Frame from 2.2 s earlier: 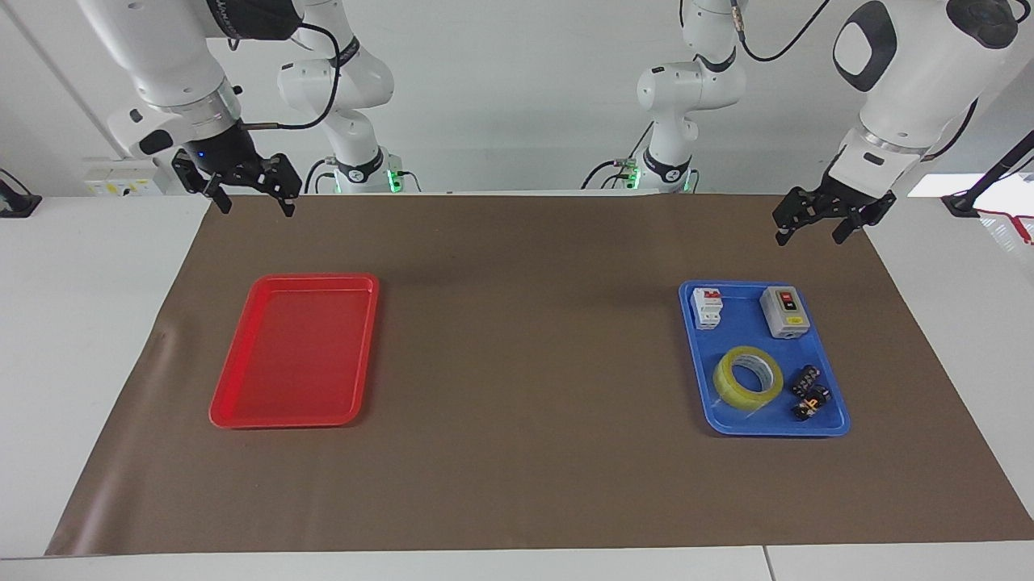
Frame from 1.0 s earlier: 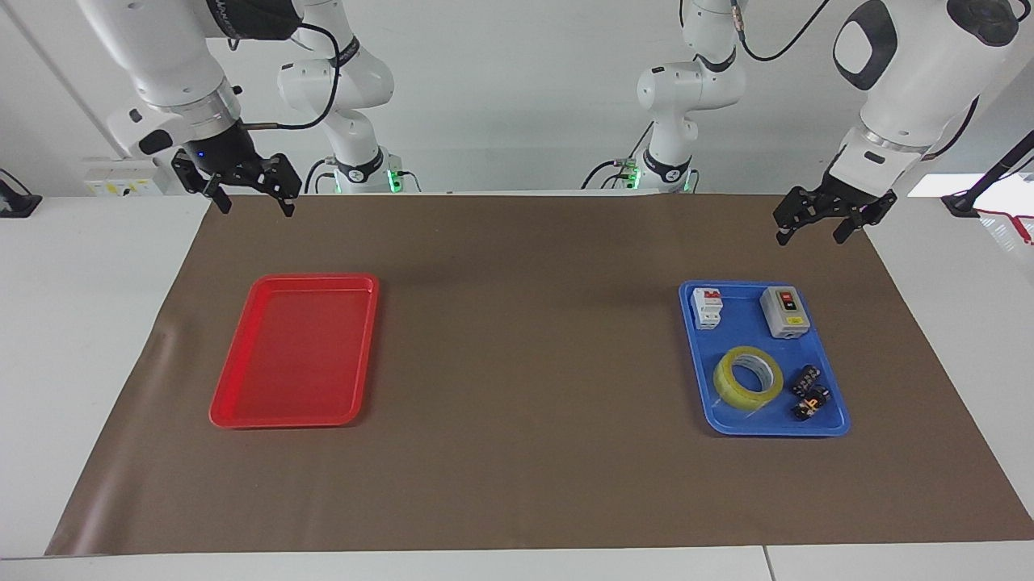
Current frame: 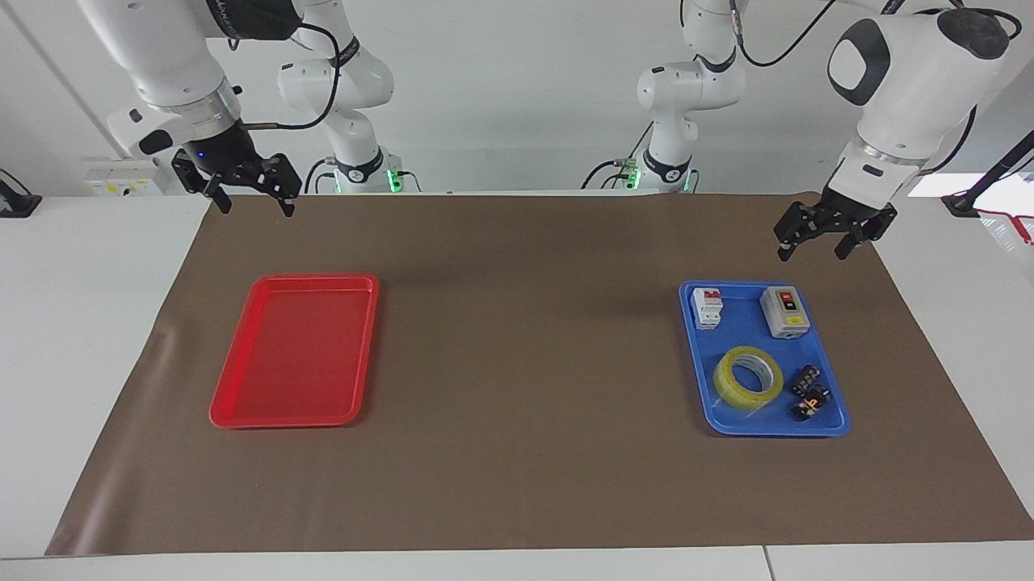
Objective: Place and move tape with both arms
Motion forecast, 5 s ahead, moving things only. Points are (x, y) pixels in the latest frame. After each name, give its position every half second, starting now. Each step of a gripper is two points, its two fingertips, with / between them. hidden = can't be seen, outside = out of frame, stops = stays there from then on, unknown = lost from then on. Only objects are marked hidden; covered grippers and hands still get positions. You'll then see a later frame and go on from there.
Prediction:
yellow tape roll: (748, 378) (748, 378) (748, 378) (748, 378) (748, 378) (747, 374) (720, 355) (636, 335) (558, 336) (540, 341) (540, 341)
robot's left gripper: (787, 258)/(840, 255) (778, 311)/(828, 308) (765, 350)/(811, 347) (762, 370)/(805, 365) (753, 375)/(794, 371) (763, 376)/(776, 375) (762, 350)/(772, 349) (646, 332)/(656, 329) (566, 331)/(575, 328) (555, 337)/(565, 334) (557, 339)/(595, 324)

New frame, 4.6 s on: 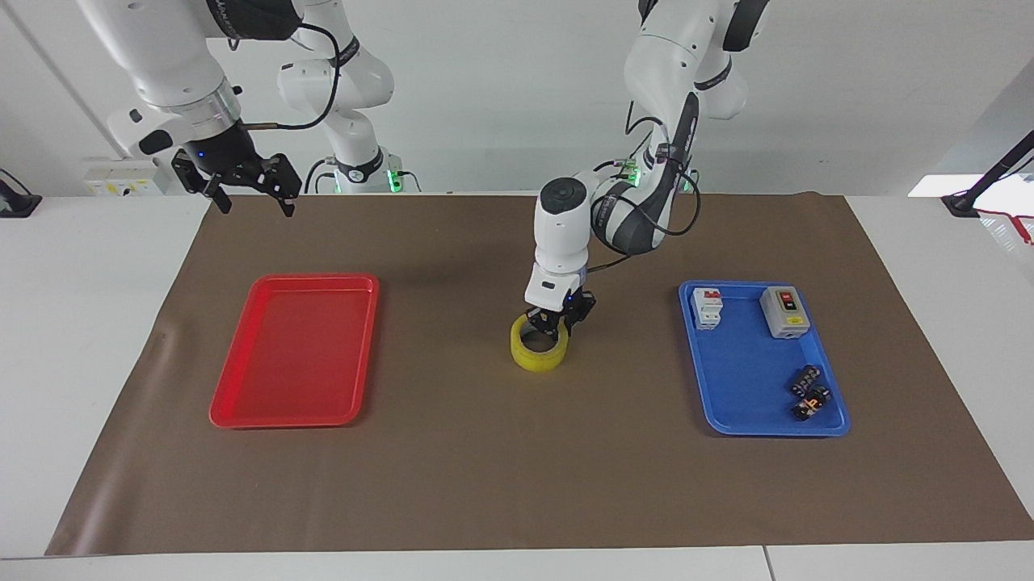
yellow tape roll: (540, 341) (540, 341) (540, 341) (540, 341) (540, 341) (540, 341) (540, 341) (535, 339) (472, 338) (397, 338) (299, 336)
robot's left gripper: (554, 338)/(566, 334) (563, 338)/(603, 322) (643, 325)/(686, 310) (745, 291)/(791, 281) (792, 263)/(842, 255) (787, 245)/(837, 238) (787, 243)/(838, 237) (786, 236)/(837, 231) (798, 230)/(850, 226) stops
robot's right gripper: (229, 208)/(287, 212) (229, 208)/(287, 212) (258, 223)/(317, 223) (399, 316)/(451, 306) (493, 352)/(540, 344) (492, 357)/(535, 347) (487, 355)/(528, 341) (501, 353)/(518, 348) (487, 348)/(497, 345) (364, 350)/(376, 347) (262, 357)/(273, 352)

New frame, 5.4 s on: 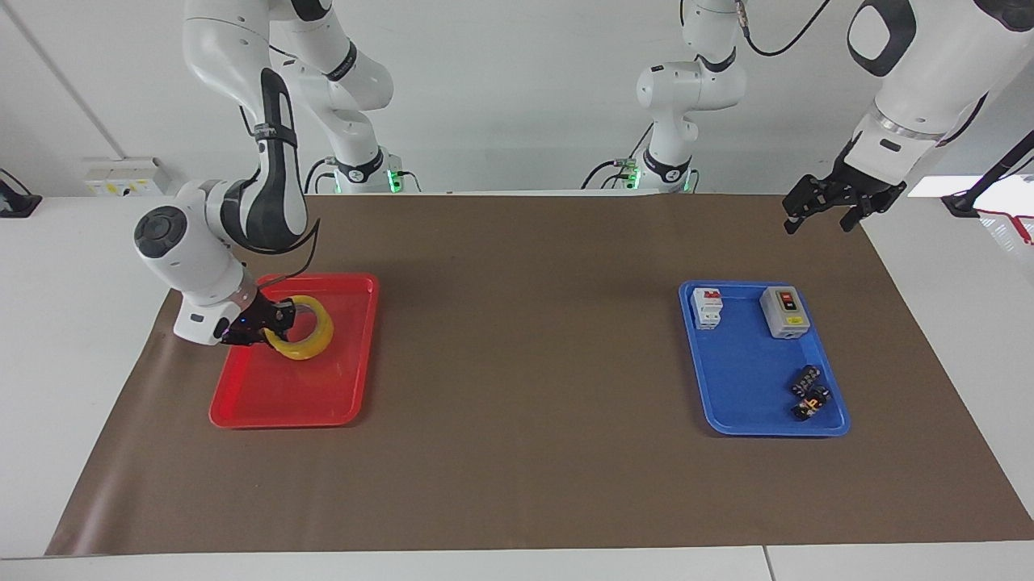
robot's right gripper: (272, 344)/(283, 340) (279, 354)/(289, 350) (277, 357)/(301, 347) (259, 346)/(309, 337) (222, 296)/(275, 300) (194, 223)/(251, 231) (207, 225)/(261, 235) (207, 225)/(261, 235) (212, 224)/(267, 233) (214, 223)/(270, 230) (211, 220)/(269, 224)

